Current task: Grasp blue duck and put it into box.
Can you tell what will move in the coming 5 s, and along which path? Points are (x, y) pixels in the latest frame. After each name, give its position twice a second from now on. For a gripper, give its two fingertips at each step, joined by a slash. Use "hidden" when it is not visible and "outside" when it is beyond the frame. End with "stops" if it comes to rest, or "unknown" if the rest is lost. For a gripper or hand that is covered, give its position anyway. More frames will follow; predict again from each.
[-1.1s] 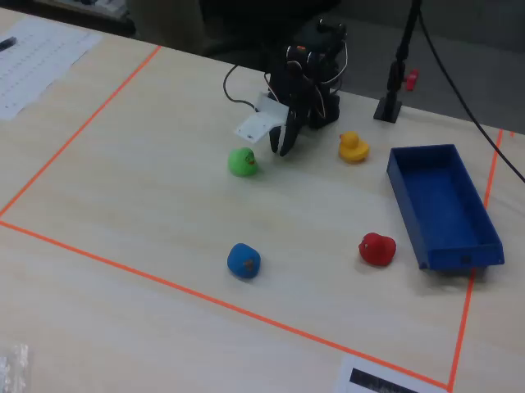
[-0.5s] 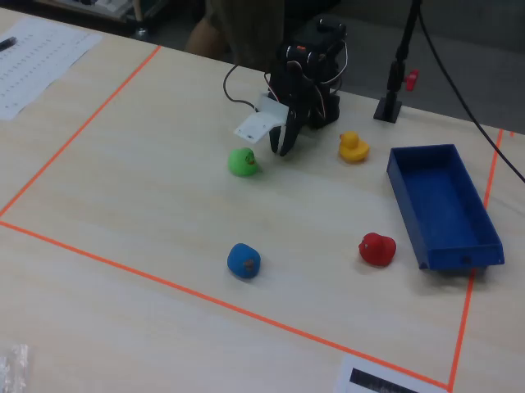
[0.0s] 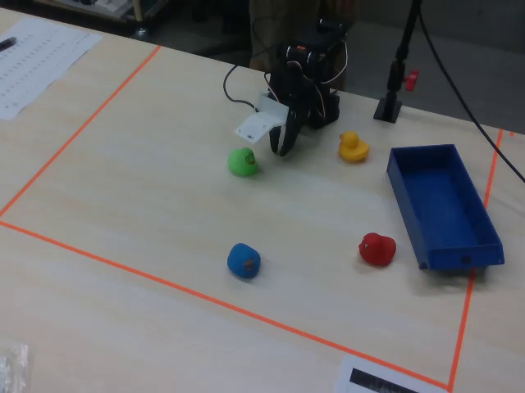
blue rubber duck: (244, 260) (244, 260) (244, 260) (244, 260) (244, 260) (244, 260) (244, 260) (244, 260) (248, 255) (270, 226) (292, 197)
gripper: (277, 154)/(279, 155) (277, 154)/(279, 155) (277, 154)/(279, 155) (277, 154)/(279, 155) (278, 153)/(279, 154) (255, 160)/(286, 175) (238, 226)/(271, 245) (231, 242)/(269, 260) (219, 256)/(254, 274) (218, 263)/(237, 274) (222, 239)/(228, 244)

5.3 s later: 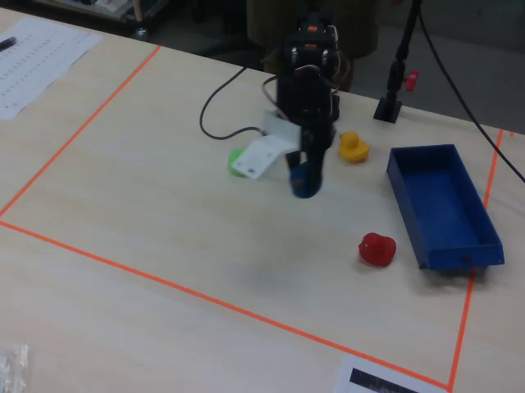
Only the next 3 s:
blue rubber duck: (305, 180) hidden (426, 192) stops
gripper: (302, 186)/(309, 190) (432, 149)/(442, 150) (426, 165)/(463, 172) (352, 168)/(357, 169) (267, 160)/(267, 160) (286, 157)/(286, 157) (285, 157)/(291, 159)

